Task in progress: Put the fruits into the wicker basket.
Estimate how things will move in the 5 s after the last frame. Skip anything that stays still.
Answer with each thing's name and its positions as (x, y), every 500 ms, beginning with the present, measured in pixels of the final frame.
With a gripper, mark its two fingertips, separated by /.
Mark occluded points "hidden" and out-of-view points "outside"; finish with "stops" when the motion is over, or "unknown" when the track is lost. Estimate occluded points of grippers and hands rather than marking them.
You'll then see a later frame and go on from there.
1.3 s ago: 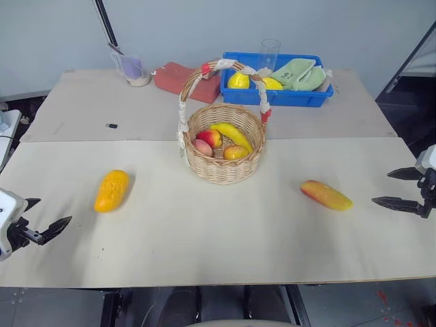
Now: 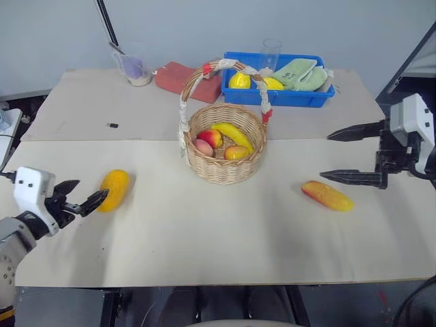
orange papaya: (112, 191) (140, 174) (175, 154) (209, 134) (227, 139) (226, 141) (225, 142) (225, 142) (225, 141) stops
long red-yellow mango: (327, 196) (327, 196) (327, 196) (327, 196) (327, 196) (327, 196) (326, 197) (275, 161) (233, 139) (231, 142) (236, 145)
left gripper: (80, 181)/(109, 189) (119, 163)/(146, 175) (161, 143)/(185, 160) (201, 123)/(221, 143) (213, 114)/(232, 142) (222, 159)/(227, 197) (225, 178)/(224, 220) (197, 162)/(206, 201) (177, 145)/(196, 182) (176, 140)/(196, 176) (178, 140)/(198, 176)
right gripper: (326, 138)/(319, 174) (309, 133)/(303, 171) (305, 128)/(297, 166) (304, 124)/(293, 161) (314, 124)/(298, 159) (330, 170)/(314, 195) (334, 192)/(321, 208) (285, 159)/(272, 175) (241, 124)/(224, 145) (261, 118)/(240, 140) (276, 108)/(252, 121)

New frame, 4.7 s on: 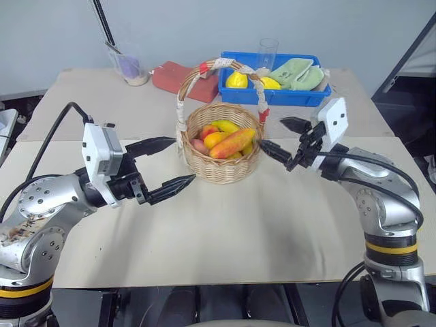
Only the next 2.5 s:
orange papaya: (221, 140) (222, 139) (219, 135) (258, 122) (281, 127) (279, 127)
long red-yellow mango: (233, 144) (234, 144) (224, 136) (272, 129) (297, 134) (295, 135)
wicker fruit basket: (225, 134) (224, 132) (218, 127) (266, 118) (292, 123) (291, 123)
left gripper: (176, 140)/(196, 175) (179, 140)/(198, 176) (178, 141)/(198, 177) (186, 140)/(204, 176) (191, 142)/(208, 178) (126, 175)/(146, 200)
right gripper: (279, 120)/(257, 141) (272, 104)/(250, 114) (259, 108)/(247, 111) (310, 99)/(300, 102) (334, 113)/(318, 112) (371, 136)/(344, 153)

